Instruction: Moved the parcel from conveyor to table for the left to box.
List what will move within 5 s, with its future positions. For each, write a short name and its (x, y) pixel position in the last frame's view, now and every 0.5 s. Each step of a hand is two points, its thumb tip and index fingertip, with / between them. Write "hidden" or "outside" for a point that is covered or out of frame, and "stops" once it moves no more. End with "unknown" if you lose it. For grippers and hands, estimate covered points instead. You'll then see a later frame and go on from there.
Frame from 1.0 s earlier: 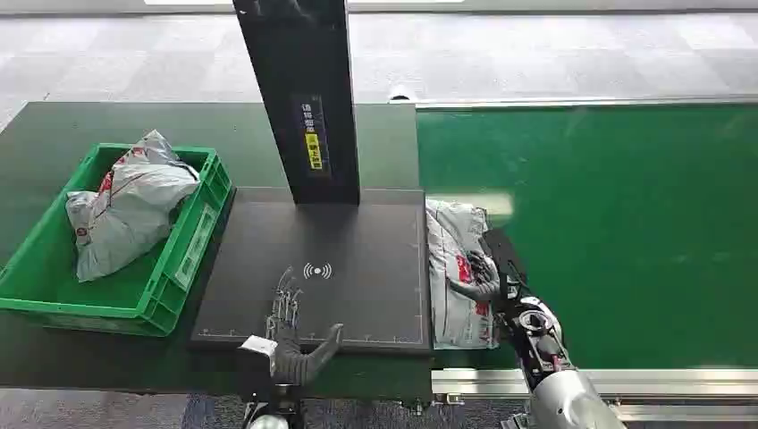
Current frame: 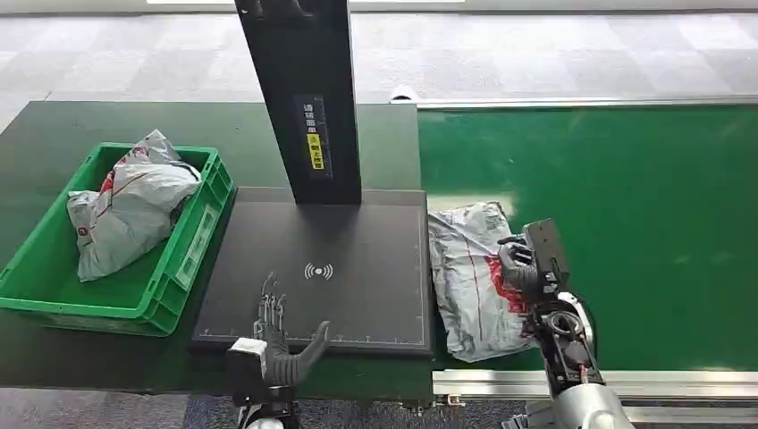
grey plastic parcel with red print: (482, 281) (566, 242) (436, 245) (353, 275) (345, 285) (342, 289) (342, 289) (342, 289) (344, 285) (337, 278) (262, 243)
white plastic parcel with red print: hidden hidden hidden hidden hidden hidden hidden (756, 213) (755, 223) (753, 230) (750, 236)
left robot hand: (324, 322)/(272, 274) (320, 327)/(267, 279) (334, 314)/(282, 255) (300, 258)/(237, 196) (292, 230)/(224, 168) (295, 225)/(248, 171) (305, 234)/(295, 194) (315, 243)/(342, 216) (324, 255)/(360, 246) (320, 253)/(356, 249) (242, 220)/(260, 214)
right robot hand: (503, 251)/(501, 241) (610, 228)/(606, 216) (468, 211)/(461, 201) (372, 223)/(364, 214) (331, 263)/(334, 214) (369, 270)/(407, 201) (459, 253)/(549, 181) (548, 237)/(691, 160) (550, 235)/(688, 156) (548, 245)/(678, 169) (555, 253)/(684, 179)

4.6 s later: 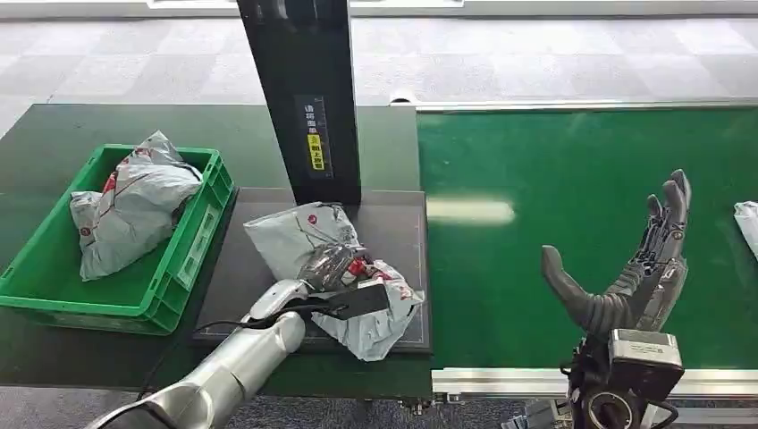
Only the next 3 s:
grey plastic parcel with red print: (335, 276) (244, 234) (153, 192) (81, 160) (81, 164) (81, 169) (82, 173)
white plastic parcel with red print: (752, 231) (749, 237) (746, 242) (743, 247) (740, 250) (737, 253) (734, 256)
left robot hand: (319, 252)/(354, 248) (223, 211)/(237, 206) (127, 170)/(120, 164) (53, 138)/(27, 133) (61, 142)/(29, 145) (69, 145)/(31, 156) (76, 148)/(33, 166)
right robot hand: (548, 248)/(678, 172) (557, 255)/(685, 181) (566, 262)/(693, 190) (573, 268)/(698, 199) (573, 268)/(695, 203) (572, 268)/(693, 207) (572, 268)/(690, 210)

